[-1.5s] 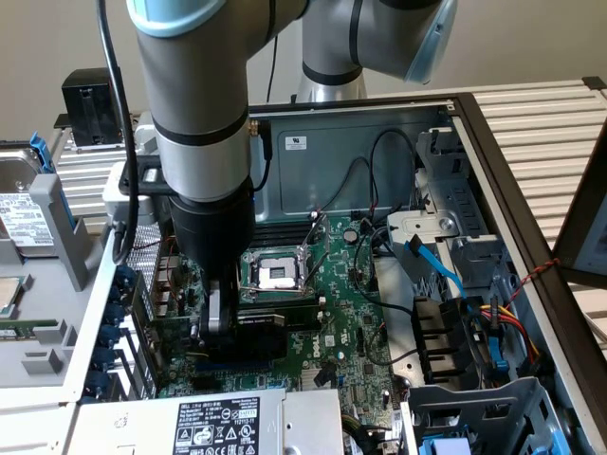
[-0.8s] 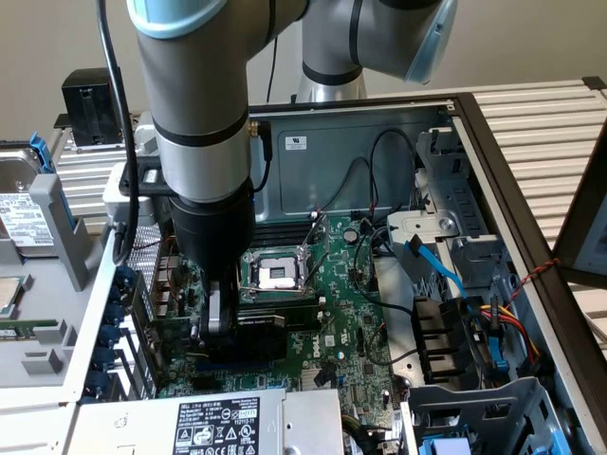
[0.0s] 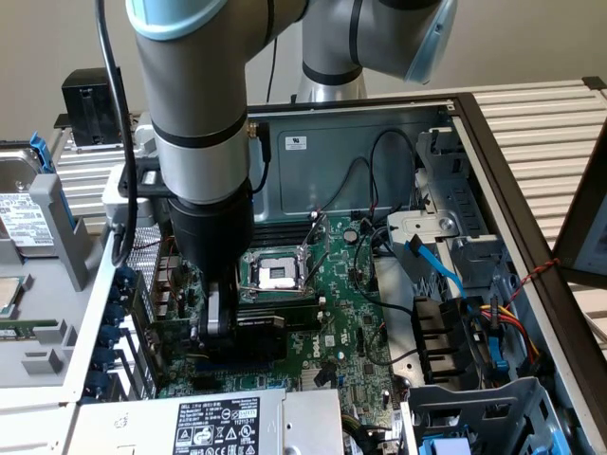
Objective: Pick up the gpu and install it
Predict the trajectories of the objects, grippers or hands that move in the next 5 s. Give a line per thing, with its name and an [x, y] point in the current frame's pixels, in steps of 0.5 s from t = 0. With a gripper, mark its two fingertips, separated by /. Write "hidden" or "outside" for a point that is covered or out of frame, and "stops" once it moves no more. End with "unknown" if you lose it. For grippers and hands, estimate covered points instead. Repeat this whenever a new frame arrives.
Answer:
robot gripper: [222, 356]/[222, 343] [222, 357]/[222, 344] [222, 357]/[222, 344] [221, 349]/[222, 332] [220, 339]/[222, 316] [219, 329]/[221, 300] [218, 319]/[221, 285] [217, 314]/[221, 278] stops

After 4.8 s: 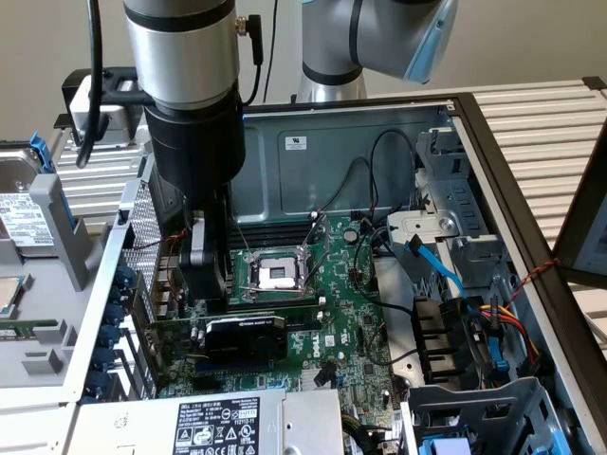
robot gripper: [216, 312]/[220, 275] [215, 306]/[217, 281] [214, 300]/[215, 288] [213, 299]/[213, 294] [212, 303]/[212, 298] [211, 308]/[211, 303] [210, 312]/[210, 307] [210, 317]/[210, 312] [210, 319]/[210, 314] [210, 320]/[210, 315] [210, 314]/[210, 309]

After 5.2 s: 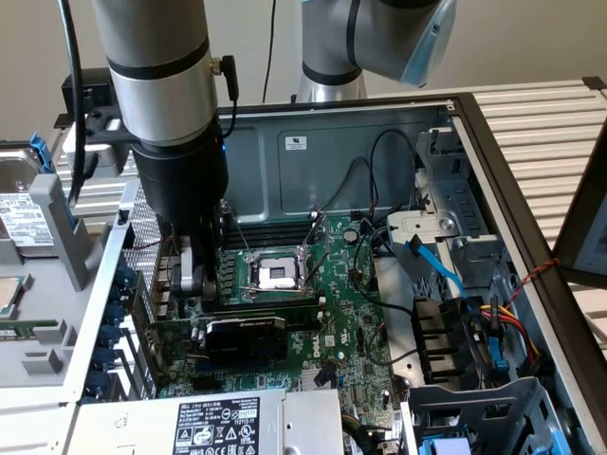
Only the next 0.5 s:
robot gripper: [211, 311]/[211, 306] [223, 312]/[223, 308]

